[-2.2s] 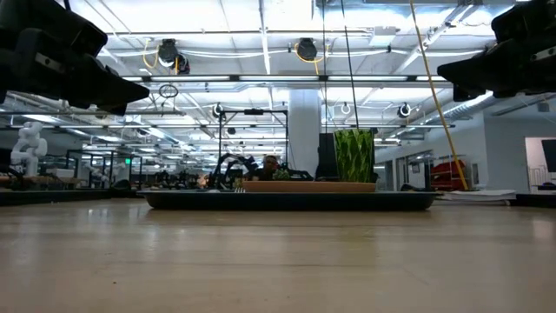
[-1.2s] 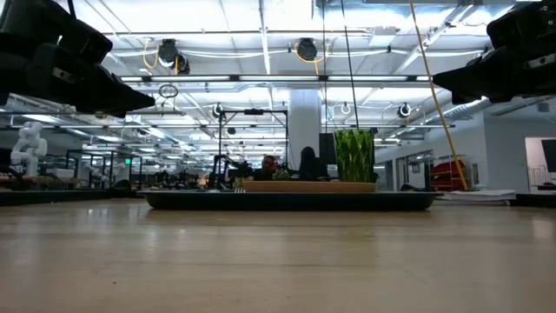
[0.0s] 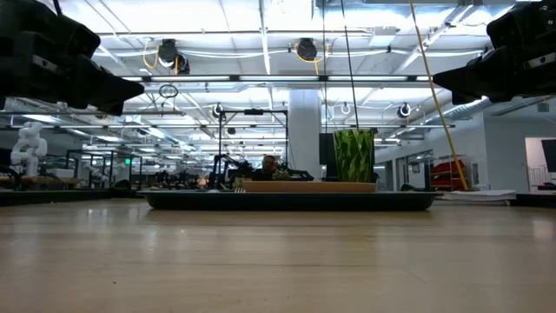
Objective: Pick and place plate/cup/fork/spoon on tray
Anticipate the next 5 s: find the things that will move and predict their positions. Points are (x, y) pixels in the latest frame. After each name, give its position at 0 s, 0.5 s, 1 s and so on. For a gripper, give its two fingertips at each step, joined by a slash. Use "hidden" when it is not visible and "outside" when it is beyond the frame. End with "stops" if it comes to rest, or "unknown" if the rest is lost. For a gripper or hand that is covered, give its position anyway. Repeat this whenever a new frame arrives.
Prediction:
robot's left gripper: (142, 89)/(142, 89) (129, 84)/(129, 84) (128, 84)/(128, 84) (129, 87)/(128, 86) (130, 85)/(129, 84) (132, 69)/(131, 69) (131, 82)/(129, 81) stops

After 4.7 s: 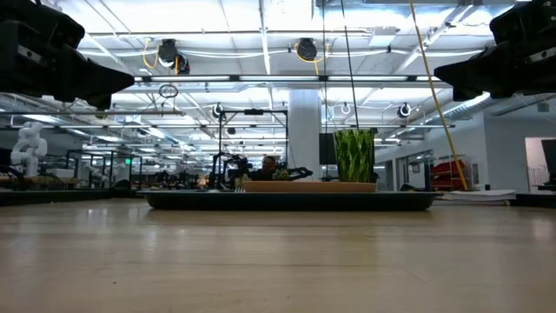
robot's left gripper: (131, 81)/(129, 80) (131, 69)/(130, 68) (130, 84)/(130, 84) (128, 87)/(128, 87) stops

